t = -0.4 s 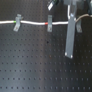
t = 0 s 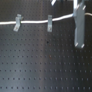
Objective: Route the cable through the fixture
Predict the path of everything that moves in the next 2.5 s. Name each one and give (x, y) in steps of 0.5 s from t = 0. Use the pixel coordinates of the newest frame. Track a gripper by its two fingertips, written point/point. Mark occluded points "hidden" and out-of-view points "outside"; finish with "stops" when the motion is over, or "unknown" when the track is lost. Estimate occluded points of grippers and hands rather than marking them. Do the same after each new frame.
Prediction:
robot gripper: (75, 17)/(76, 15) (84, 10)/(85, 8) (87, 9)/(89, 7) (85, 13)/(86, 11) (79, 15)/(80, 13) (74, 17)/(75, 15)

